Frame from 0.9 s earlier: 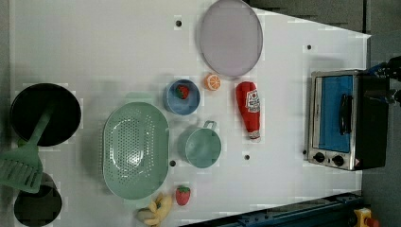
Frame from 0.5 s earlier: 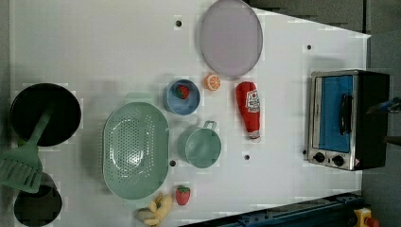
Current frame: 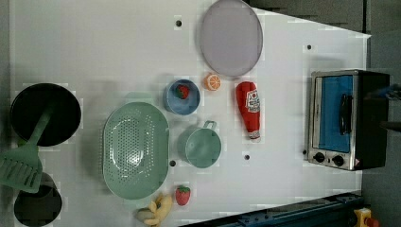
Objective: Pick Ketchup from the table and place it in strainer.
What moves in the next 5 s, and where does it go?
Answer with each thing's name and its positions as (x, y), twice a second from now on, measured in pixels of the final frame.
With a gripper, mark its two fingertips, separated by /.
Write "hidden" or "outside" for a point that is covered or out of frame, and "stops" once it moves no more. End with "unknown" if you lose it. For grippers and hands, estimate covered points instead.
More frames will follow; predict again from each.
red ketchup bottle: (249, 108) (249, 108) (249, 108) (249, 108) (248, 111) (247, 111) (247, 110) (258, 113) (268, 117) (263, 123) (198, 142)
robot gripper: (366, 96)/(381, 124) (305, 99)/(325, 113) (271, 100)/(292, 104) (250, 107)/(269, 106) (237, 116)/(253, 115) (236, 116)/(249, 115) (238, 113)/(250, 112) (247, 116)/(260, 117) (255, 120)/(270, 121) (249, 126)/(265, 128) (183, 141)/(201, 142)

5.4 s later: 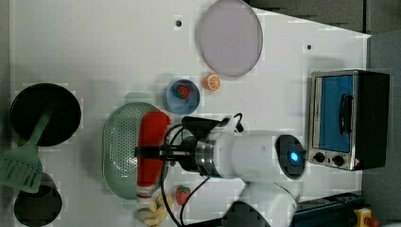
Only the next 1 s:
red ketchup bottle: (151, 155) (142, 151) (135, 149)
robot gripper: (135, 152)/(155, 152) (162, 145)/(183, 146) (182, 140)/(204, 142)

